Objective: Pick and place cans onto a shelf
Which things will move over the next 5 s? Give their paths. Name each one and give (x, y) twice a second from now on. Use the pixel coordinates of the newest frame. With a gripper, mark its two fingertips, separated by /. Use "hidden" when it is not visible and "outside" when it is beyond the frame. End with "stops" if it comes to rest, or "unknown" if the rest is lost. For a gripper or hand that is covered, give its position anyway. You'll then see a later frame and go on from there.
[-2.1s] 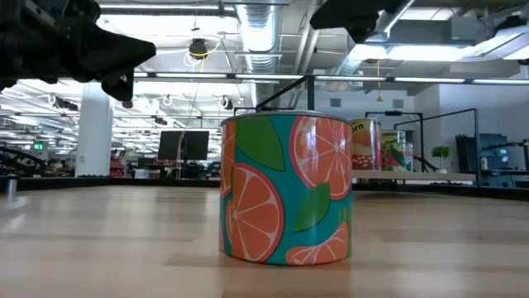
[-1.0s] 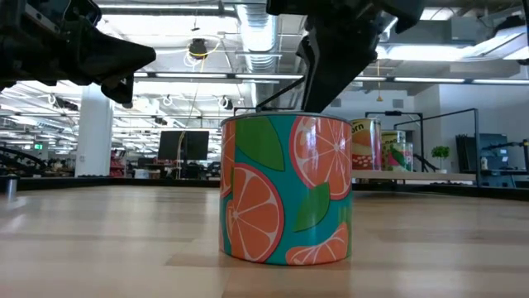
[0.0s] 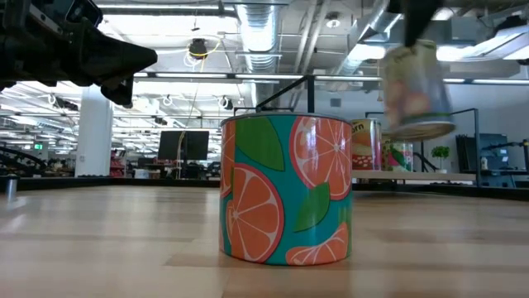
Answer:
yellow pineapple can: (417, 91) (445, 116) (428, 129) (424, 140) (424, 143) (422, 147) stops
robot's left gripper: (155, 57)/(155, 57) (155, 59)/(155, 59) (156, 61)/(156, 61) (156, 61)/(156, 61) (156, 61)/(156, 61) (158, 59)/(158, 59) (158, 59)/(158, 59) (158, 62)/(158, 62) (156, 65)/(156, 65) (156, 67)/(156, 67) (156, 70)/(156, 70)
robot's right gripper: (408, 49)/(408, 49) (440, 88)/(440, 88) (417, 108)/(417, 108) (411, 119)/(411, 119) (412, 119)/(412, 119) (406, 130)/(406, 130) (400, 113)/(405, 112) (373, 57)/(374, 58) outside outside outside

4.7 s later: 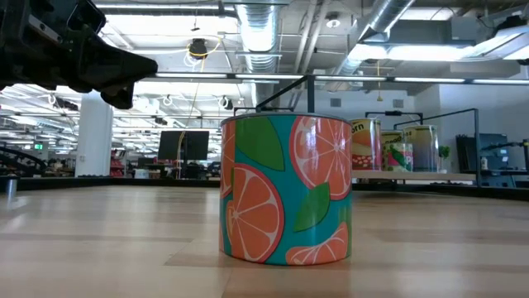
teal can with orange slices: (286, 188) (286, 188) (286, 188) (316, 133) (346, 79) (361, 89) (367, 114) (340, 135) (334, 147) (333, 150) (333, 151)
robot's left gripper: (156, 67)/(156, 67) (155, 73)/(155, 73) (156, 73)/(156, 73) (155, 77)/(155, 77) stops
robot's right gripper: outside outside outside/(301, 27) (349, 135)/(317, 138) (345, 49)/(343, 51) (375, 74)/(375, 74) (366, 95)/(366, 95) (334, 114)/(334, 114) (324, 134)/(324, 134) (322, 135)/(323, 135) (324, 121)/(325, 121)

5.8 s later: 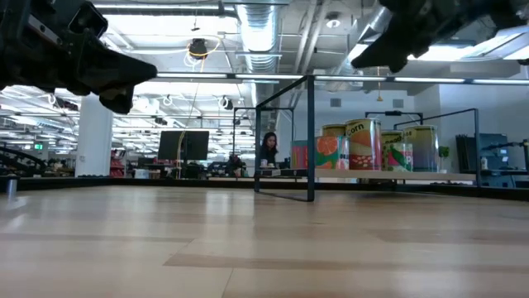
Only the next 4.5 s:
robot's left gripper: (155, 73)/(155, 73) (161, 64)/(161, 64) (147, 69)/(147, 69) (131, 63)/(131, 63) (129, 66)/(129, 66) (134, 65)/(134, 65) stops
robot's right gripper: (353, 63)/(353, 63) (374, 61)/(374, 61) (394, 57)/(394, 58) (411, 59)/(411, 59) (415, 67)/(415, 67) (407, 82)/(407, 82) (403, 91)/(403, 92) stops

